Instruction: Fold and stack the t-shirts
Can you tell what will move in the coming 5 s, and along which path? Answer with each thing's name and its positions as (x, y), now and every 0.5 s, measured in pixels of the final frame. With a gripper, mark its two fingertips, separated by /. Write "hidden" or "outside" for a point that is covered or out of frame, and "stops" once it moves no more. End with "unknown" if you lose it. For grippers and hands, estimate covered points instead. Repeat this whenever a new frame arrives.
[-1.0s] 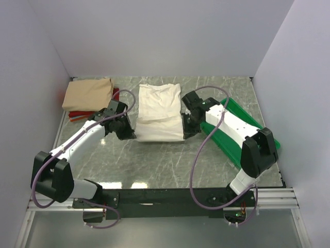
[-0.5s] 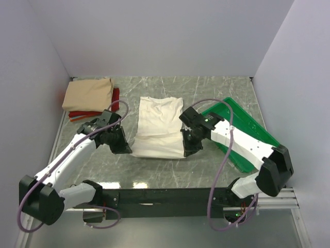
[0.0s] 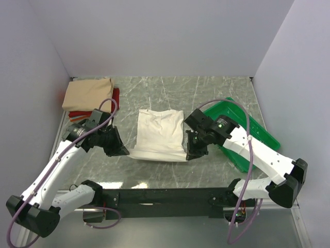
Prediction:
white t-shirt: (159, 136) (162, 133) (162, 130) (162, 128) stops
robot's left gripper: (128, 153)/(128, 153) (134, 135)/(134, 135) (136, 122)/(136, 122) (138, 114)/(138, 114) (137, 113)/(137, 113) (128, 109)/(138, 102) (130, 126)/(140, 119) (136, 135)/(144, 128) (138, 130)/(145, 124) (140, 128)/(147, 122) (148, 126)/(151, 124)
robot's right gripper: (188, 158)/(188, 158) (190, 135)/(190, 135) (189, 118)/(189, 118) (185, 107)/(185, 107) (183, 106)/(183, 106) (172, 97)/(179, 97) (171, 112)/(176, 112) (167, 125)/(171, 125) (168, 129)/(172, 129) (167, 129)/(171, 129) (167, 134)/(171, 134)

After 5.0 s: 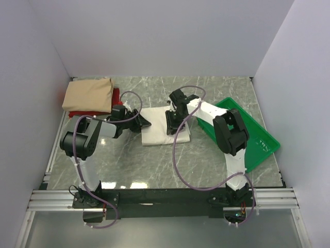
white t-shirt: (164, 126) (157, 122) (146, 119) (140, 113) (128, 107) (117, 97) (107, 90) (99, 86) (91, 91) (89, 93) (89, 94)
robot's left gripper: (148, 126)/(151, 124) (142, 120)/(142, 120) (129, 118)/(129, 118) (126, 102)/(126, 102) (116, 94)/(116, 94) (109, 81)/(109, 81) (99, 72)/(99, 72) (88, 72)/(88, 72) (73, 85)/(73, 85) (56, 88)/(73, 83) (97, 92)/(115, 87)
robot's right gripper: (167, 134)/(171, 134) (168, 134)/(172, 134) (169, 134)/(173, 133) (172, 138)/(176, 138) (173, 141)/(177, 141) (173, 142)/(177, 141) (173, 144)/(177, 143) (172, 144)/(176, 144) (172, 144)/(176, 144) (173, 140)/(177, 139) (177, 127)/(182, 127)

